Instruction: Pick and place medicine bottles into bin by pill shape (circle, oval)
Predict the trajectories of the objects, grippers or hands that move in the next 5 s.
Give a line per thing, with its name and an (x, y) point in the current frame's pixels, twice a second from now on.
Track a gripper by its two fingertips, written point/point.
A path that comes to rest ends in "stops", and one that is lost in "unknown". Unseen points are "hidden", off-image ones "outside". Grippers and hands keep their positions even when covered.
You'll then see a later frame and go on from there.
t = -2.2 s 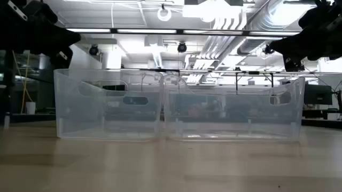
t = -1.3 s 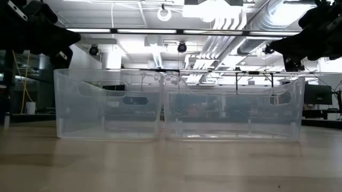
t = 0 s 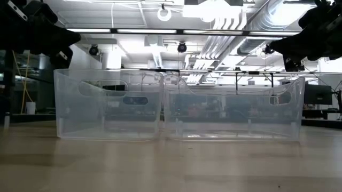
robot's left gripper: (78, 31)/(78, 31) (78, 31)/(78, 31) (78, 31)/(78, 31) (78, 31)/(78, 31) (78, 31)/(78, 31) (81, 1)/(80, 0) outside outside outside outside outside
robot's right gripper: (269, 47)/(269, 47) (269, 47)/(269, 47) (269, 47)/(269, 47) (273, 4)/(273, 4) outside outside outside outside outside outside outside

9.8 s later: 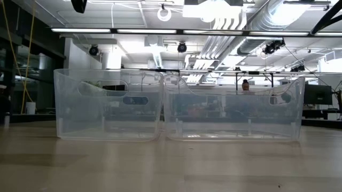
clear bottle with red pills: hidden hidden hidden hidden hidden (324, 7) (288, 23) (252, 39) (238, 60) (244, 83) (261, 104)
robot's right gripper: outside outside outside outside outside outside outside (231, 12)/(232, 19) (246, 60)/(246, 62) (248, 77)/(247, 77) (261, 91)/(258, 92)

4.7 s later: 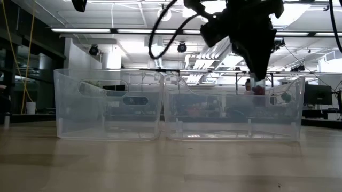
clear bottle with red pills: (258, 90) (263, 116) (264, 120) stops
robot's right gripper: (259, 81)/(258, 82) (265, 102)/(261, 102) (265, 106)/(260, 105) (268, 100)/(259, 102) (223, 28)/(224, 44) outside outside outside outside outside outside

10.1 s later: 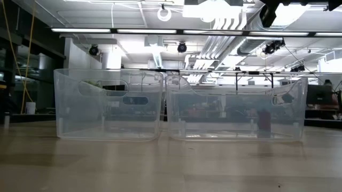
amber pill bottle: hidden hidden (87, 0) (123, 18) (154, 32) (157, 28) (161, 23) (163, 22) (163, 22) (163, 20) (164, 18)
robot's left gripper: outside outside outside (137, 14)/(133, 3) (152, 22)/(149, 12) (151, 20)/(149, 8) (159, 13)/outside (160, 13)/(158, 0) (160, 13)/outside (162, 12)/outside (162, 11)/outside
robot's right gripper: outside outside outside outside outside/(182, 16) (162, 18)/(166, 38) (153, 11)/(158, 31) (154, 12)/(157, 28) (154, 14)/(156, 26) (154, 11)/(157, 27) (155, 15)/(159, 33)

